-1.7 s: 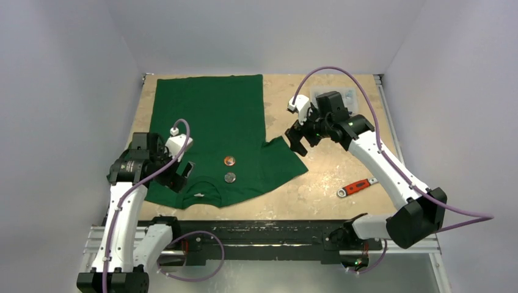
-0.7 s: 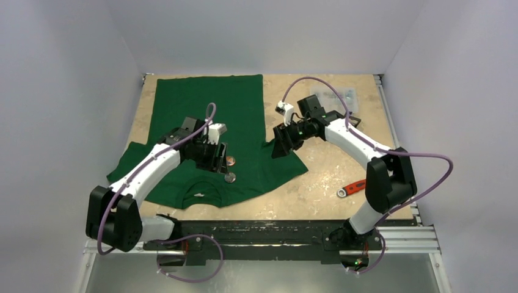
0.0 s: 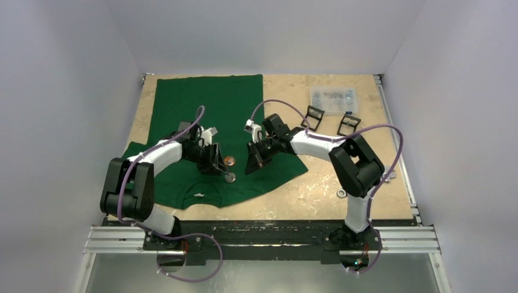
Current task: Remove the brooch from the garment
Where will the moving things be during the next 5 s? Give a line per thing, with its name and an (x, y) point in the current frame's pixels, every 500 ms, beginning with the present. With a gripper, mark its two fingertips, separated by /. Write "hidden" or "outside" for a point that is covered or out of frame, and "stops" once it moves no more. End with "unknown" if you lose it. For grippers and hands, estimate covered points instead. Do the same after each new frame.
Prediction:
robot's left gripper: (223, 175)/(228, 173) (224, 178)/(229, 176) (228, 176)/(231, 175) (236, 173)/(236, 173) (238, 175)/(238, 175) (240, 175)/(240, 175) (240, 175)/(240, 175) (237, 172)/(238, 172) (230, 174)/(231, 174) (230, 178)/(230, 178) (228, 177)/(229, 176)
robot's right gripper: (246, 173)/(246, 173) (237, 178)/(238, 177) (237, 179)/(237, 179) (237, 179)/(238, 179) (247, 172)/(254, 171) (243, 178)/(247, 179) (239, 176)/(242, 177) (239, 178)/(240, 178) (237, 176)/(239, 176) stops

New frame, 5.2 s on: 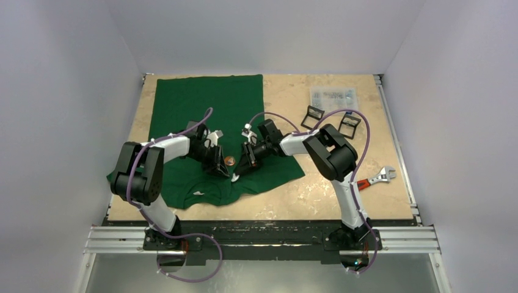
robot's left gripper: (228, 177)/(230, 177) (229, 178)/(231, 178) (226, 178)/(232, 177) (224, 172)/(231, 174) (227, 175)/(233, 175) (224, 167)/(229, 171) (227, 168)/(231, 177) (230, 171)/(232, 179) stops

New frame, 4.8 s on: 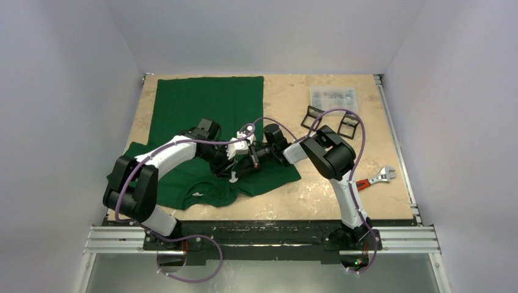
robot's left gripper: (230, 173)/(232, 179) (231, 173)/(232, 178) (231, 173)/(232, 177) (230, 174)/(231, 177) (229, 174)/(231, 179) (228, 173)/(231, 179) (227, 172)/(230, 178) (227, 164)/(230, 170) (218, 165)/(224, 171) (218, 179)/(224, 184) (222, 179)/(227, 182)

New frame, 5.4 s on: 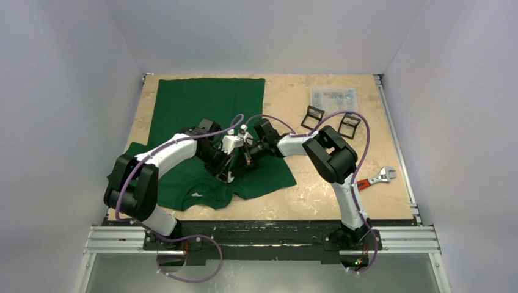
silver round brooch: (230, 176) (230, 176) (231, 176) (230, 176) (230, 175) (230, 175) (231, 174) (233, 171) (238, 160) (245, 149) (247, 149)
robot's left gripper: (226, 181)/(228, 183) (227, 182)/(227, 182) (222, 176)/(228, 180) (224, 181)/(225, 183) (227, 183)/(227, 183) (228, 181)/(228, 181) (228, 180)/(228, 180) (226, 181)/(226, 181) (218, 169)/(225, 174) (218, 132)/(230, 147) (228, 133)/(235, 149)
robot's right gripper: (232, 176)/(232, 176) (232, 176)/(232, 176) (232, 176)/(232, 176) (233, 175)/(233, 175) (232, 173)/(232, 173) (230, 173)/(230, 173) (232, 174)/(232, 174) (236, 169)/(236, 169) (242, 162)/(242, 162) (248, 148)/(248, 148) (252, 149)/(252, 149)

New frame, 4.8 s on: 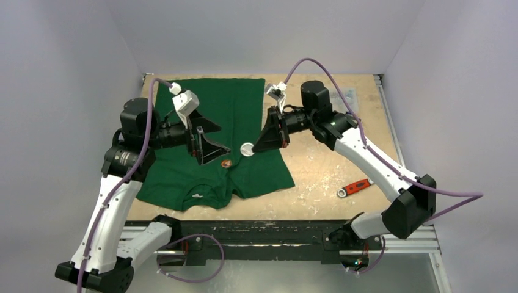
silver round brooch: (248, 149) (246, 148) (243, 151) (241, 151) (241, 150) (240, 150) (240, 150) (237, 154) (244, 151) (276, 140) hidden
robot's left gripper: (222, 129)/(231, 149) (232, 138)/(239, 152) (237, 144)/(241, 153) (238, 149)/(241, 156) (239, 150)/(241, 154) (240, 150)/(241, 152) (239, 151)/(240, 151) (235, 156)/(236, 159) (230, 149)/(236, 163) (221, 141)/(233, 156) (221, 138)/(234, 152)
robot's right gripper: (252, 149)/(252, 149) (251, 148)/(251, 148) (247, 151)/(247, 151) (246, 150)/(246, 150) (246, 151)/(246, 151) (245, 150)/(245, 150) (244, 150)/(244, 150) (242, 154)/(242, 154) (247, 150)/(247, 150) (284, 138)/(284, 138) (327, 133)/(327, 133)

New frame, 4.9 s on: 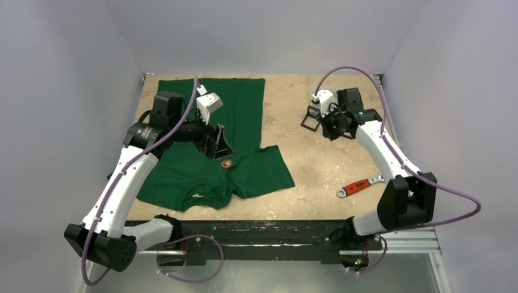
robot's left gripper: (221, 138)/(234, 152) (221, 139)/(234, 152) (220, 140)/(233, 153) (220, 140)/(233, 153) (221, 140)/(234, 153) (221, 141)/(234, 153) (219, 143)/(233, 153) (223, 158)/(232, 159) (222, 160)/(227, 159) (223, 164)/(227, 162) (221, 166)/(226, 164)
robot's right gripper: (324, 134)/(324, 134) (340, 128)/(340, 128) (344, 127)/(344, 127) (347, 127)/(347, 127) (346, 130)/(348, 128) (341, 132)/(347, 126) (324, 123)/(334, 116) (282, 132)/(287, 129) (254, 147)/(256, 145) (236, 155)/(238, 154) (234, 165)/(235, 164)

